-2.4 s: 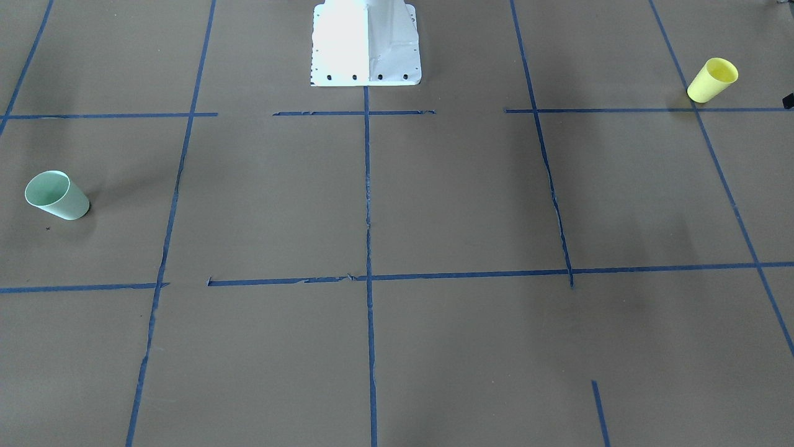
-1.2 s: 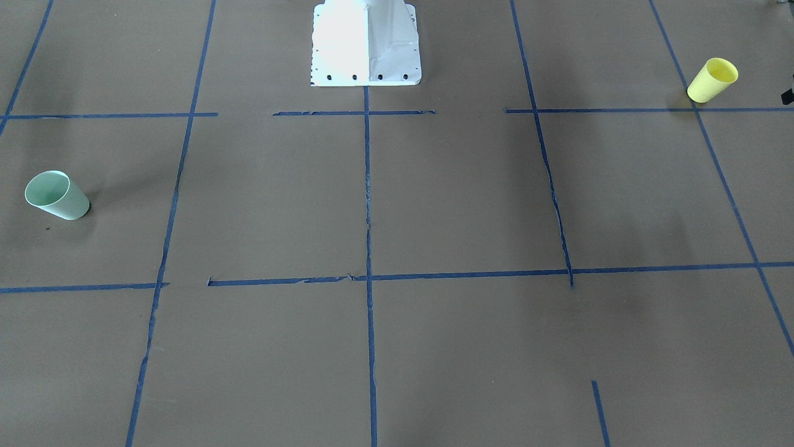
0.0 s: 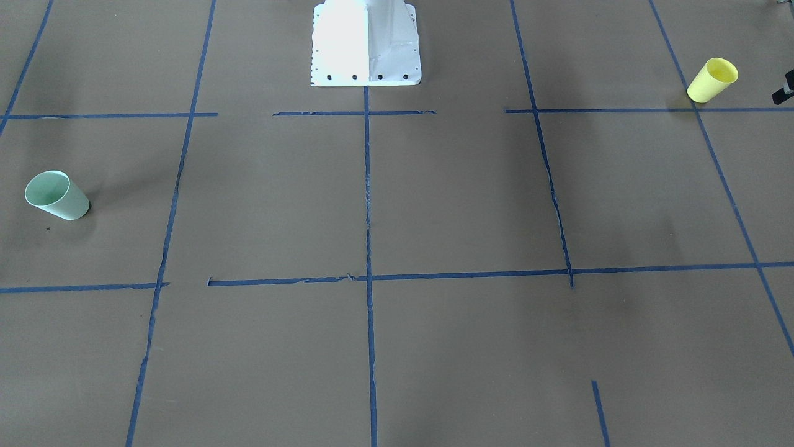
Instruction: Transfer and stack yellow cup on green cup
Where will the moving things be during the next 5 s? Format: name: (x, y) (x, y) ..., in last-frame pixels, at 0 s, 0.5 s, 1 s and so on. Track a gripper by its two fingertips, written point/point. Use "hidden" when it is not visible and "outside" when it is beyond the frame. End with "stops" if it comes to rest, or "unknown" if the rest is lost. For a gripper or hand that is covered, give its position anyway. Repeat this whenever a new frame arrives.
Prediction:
robot's left gripper: outside/(774, 101) (770, 113)/(736, 121) (750, 122)/(719, 141) (723, 130)/(699, 160) (702, 124)/(695, 159) (701, 79)/(709, 116) (692, 67)/(710, 99) (690, 69)/(712, 98) (688, 64)/(710, 91) (696, 62)/(717, 89) (704, 63)/(725, 90)

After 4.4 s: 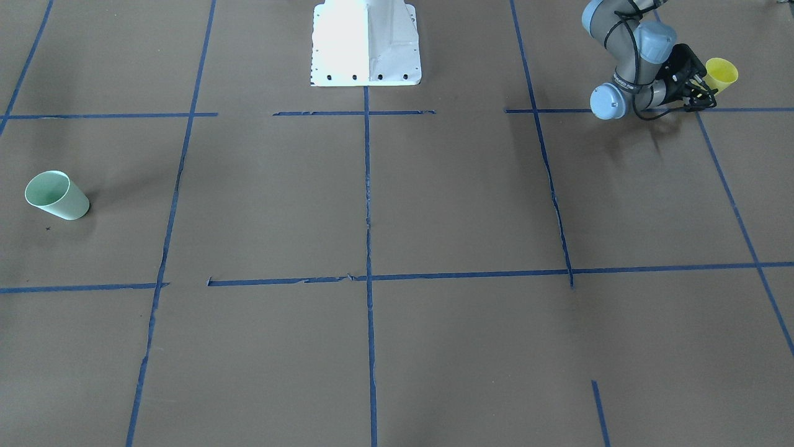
yellow cup: (712, 79) (713, 79) (715, 78) (720, 104) (726, 131) (716, 163) (652, 210) (586, 241) (509, 208) (431, 175) (394, 158)
robot's left gripper: (694, 62)/(715, 90) (703, 62)/(724, 90) (711, 62)/(731, 88) (727, 68)/(740, 90) (753, 94)/(756, 121) (737, 156)/(728, 184) (682, 228)/(658, 251) (604, 258)/(568, 266) (532, 243)/(495, 235) (441, 206)/(412, 187) (382, 170)/(356, 149)
robot's right gripper: outside outside outside outside outside outside outside (8, 141)/outside (47, 148)/(2, 172) (114, 153)/(70, 178) (225, 130)/(181, 153)

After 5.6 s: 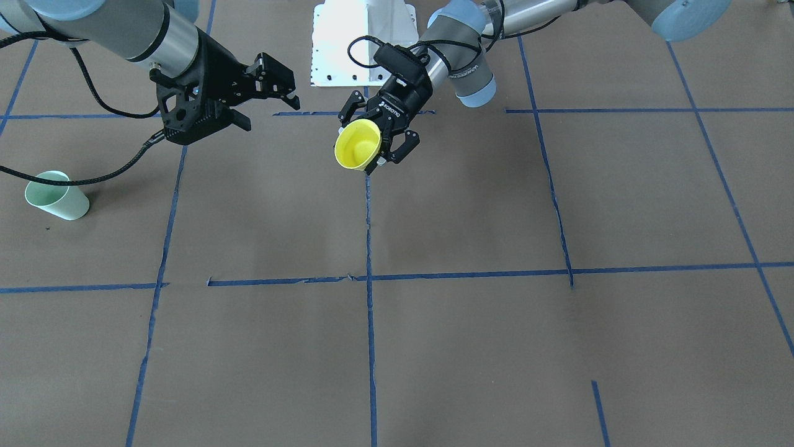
yellow cup: (360, 143) (355, 140) (350, 137) (342, 132) (339, 130) (339, 130) (333, 144) (327, 159) (269, 166) (162, 166) (55, 166)
robot's left gripper: (364, 173)/(337, 153) (360, 169)/(333, 149) (354, 166)/(329, 146) (344, 159)/(321, 140) (342, 158)/(319, 139) (342, 158)/(319, 139) (346, 158)/(317, 136) (348, 156)/(315, 129) stops
robot's right gripper: (298, 106)/(253, 128) (320, 125)/(274, 142) (332, 136)/(286, 152) (342, 137)/(297, 152) (345, 137)/(300, 152) (337, 145)/(313, 153) (326, 149)/(324, 150) (323, 155)/(321, 156) (283, 201)/(281, 201) (151, 208)/(149, 207) (32, 169)/(30, 169)

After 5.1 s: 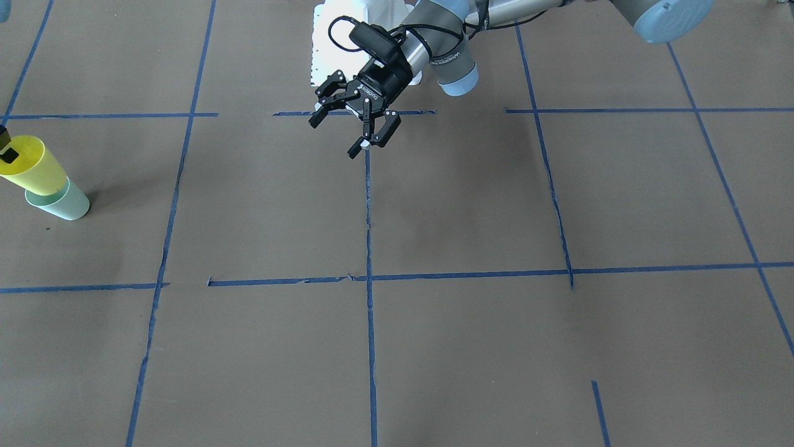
yellow cup: (34, 166) (39, 174) (45, 183) (51, 191) stops
robot's left gripper: (348, 156)/(312, 128) (348, 157)/(312, 128) (348, 157)/(313, 129) (349, 160)/(313, 132) (357, 190)/(312, 166) (408, 230)/(360, 210) (543, 263)/(490, 248) (704, 267)/(642, 253) outside/(762, 210) outside outside
robot's right gripper: (21, 163)/(20, 163) (12, 157)/(10, 157) (14, 161)/(10, 159) (23, 165)/outside (8, 157)/outside outside outside outside outside stops

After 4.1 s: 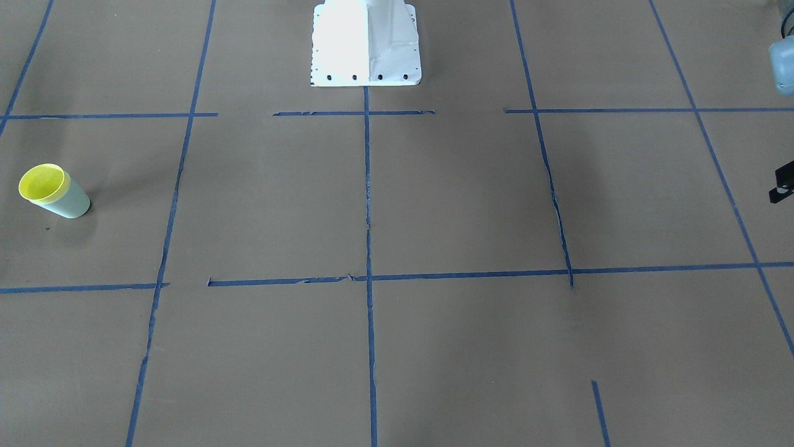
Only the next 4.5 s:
robot's left gripper: outside/(774, 199) outside outside outside/(793, 122) outside/(792, 121) outside/(790, 117) outside/(790, 116) outside/(791, 117) stops

